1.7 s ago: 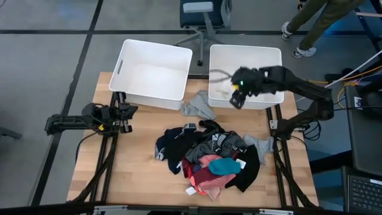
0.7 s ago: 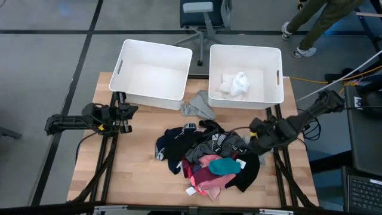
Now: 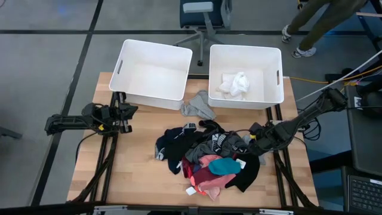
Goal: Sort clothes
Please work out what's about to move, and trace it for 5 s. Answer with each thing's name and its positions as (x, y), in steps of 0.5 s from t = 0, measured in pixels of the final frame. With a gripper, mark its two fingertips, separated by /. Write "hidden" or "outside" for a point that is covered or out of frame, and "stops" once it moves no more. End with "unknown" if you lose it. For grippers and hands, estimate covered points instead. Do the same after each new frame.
light gray sock: (260, 147) (259, 147) (257, 147) (255, 144) (252, 128) (248, 106) (248, 82) (249, 79) (250, 85) stops
robot's right gripper: (250, 142)/(256, 136) (247, 146)/(253, 139) (250, 144)/(253, 141) (250, 142)/(251, 141) (248, 128)/(248, 127) (244, 107)/(245, 106) (252, 75)/(254, 74) (249, 69)/(251, 67) (240, 75)/(247, 70) (219, 93)/(224, 85) (199, 119)/(202, 109)

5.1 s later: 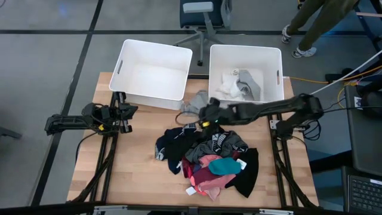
light gray sock: (204, 106) (204, 106) (204, 106) (203, 105) (202, 104) (202, 103) (200, 107) (199, 111) (209, 99) (210, 109) (205, 127)
light gray garment with tag: (193, 108) (193, 108) (193, 108) (192, 108) (192, 107) (192, 107) (190, 111) (193, 117) (205, 107) (206, 117) (200, 134)
dark gray boxer briefs: (217, 146) (217, 147) (224, 152) stops
teal sock: (224, 167) (224, 167) (232, 173) stops
pink and maroon clothes: (208, 176) (208, 176) (215, 180) stops
black underwear with white tag: (245, 173) (245, 173) (252, 177) stops
robot's right gripper: (196, 123)/(199, 113) (194, 143)/(195, 134) (197, 144)/(198, 135) (191, 122)/(194, 113) (194, 115)/(197, 107) (195, 115)/(196, 111) (193, 115)/(193, 115) (197, 112)/(197, 111) (209, 97)/(209, 97) (213, 104)/(213, 103) (205, 131)/(205, 130)

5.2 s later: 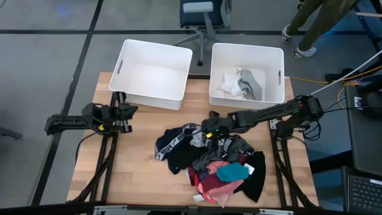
light gray sock: (204, 132) (202, 132) (202, 132) (202, 131) (203, 128) (206, 120) (221, 97) (234, 80) (234, 80) (225, 88) (225, 88)
robot's right gripper: (201, 135)/(201, 132) (207, 138)/(208, 129) (207, 143)/(207, 135) (206, 140)/(206, 138) (205, 136)/(205, 136) (208, 116)/(208, 115) (223, 90)/(223, 90) (241, 64)/(242, 64) (243, 64)/(243, 63) (233, 73)/(240, 66) (211, 109)/(213, 98)

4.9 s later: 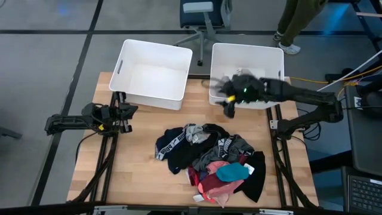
light gray garment with tag: (196, 134) (196, 134) (195, 134) (194, 134) (194, 134) (197, 132) (206, 111) (223, 89) (239, 78) (236, 86) (236, 88)
robot's right gripper: (214, 103)/(217, 93) (201, 119)/(203, 108) (195, 131)/(195, 121) (194, 134)/(194, 125) (194, 130)/(194, 129) (197, 125)/(197, 124) (206, 104)/(206, 103) (231, 69)/(231, 69) (245, 64)/(245, 64) (241, 73)/(248, 66) (229, 91)/(235, 80)

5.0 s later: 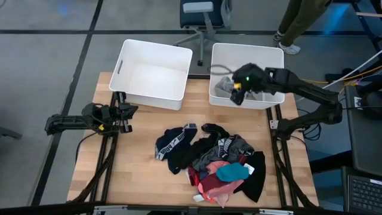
dark gray boxer briefs: (224, 152) (224, 152) (224, 152) (224, 152) (224, 152) (222, 150) (220, 139) (221, 114) (234, 82) (251, 66) (245, 72)
robot's right gripper: (229, 91)/(235, 80) (216, 132)/(216, 120) (213, 155)/(211, 145) (207, 163)/(205, 155) (206, 161)/(206, 161) (207, 153)/(207, 152) (211, 125)/(211, 125) (223, 86)/(223, 86) (250, 38)/(251, 38) (278, 8)/(278, 7) (259, 35)/(260, 34)

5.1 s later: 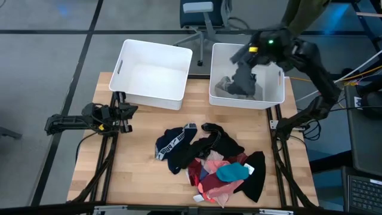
dark gray boxer briefs: (244, 73) (235, 81) stops
robot's left gripper: (138, 106)/(138, 107) (138, 106)/(138, 107) (138, 106)/(138, 107) (138, 107)/(138, 107) (138, 107)/(138, 107) (138, 107)/(138, 107) (151, 112)/(151, 112) (173, 128)/(173, 128) (177, 140)/(177, 140) stops
robot's right gripper: (255, 40)/(255, 40) (239, 65)/(240, 64) (234, 74)/(238, 67) (227, 86)/(234, 75) (228, 141)/(230, 127) (224, 163)/(225, 150) (216, 158)/(217, 146) (212, 153)/(212, 141) (203, 152)/(203, 140) (201, 156)/(200, 147) (200, 146)/(200, 145)

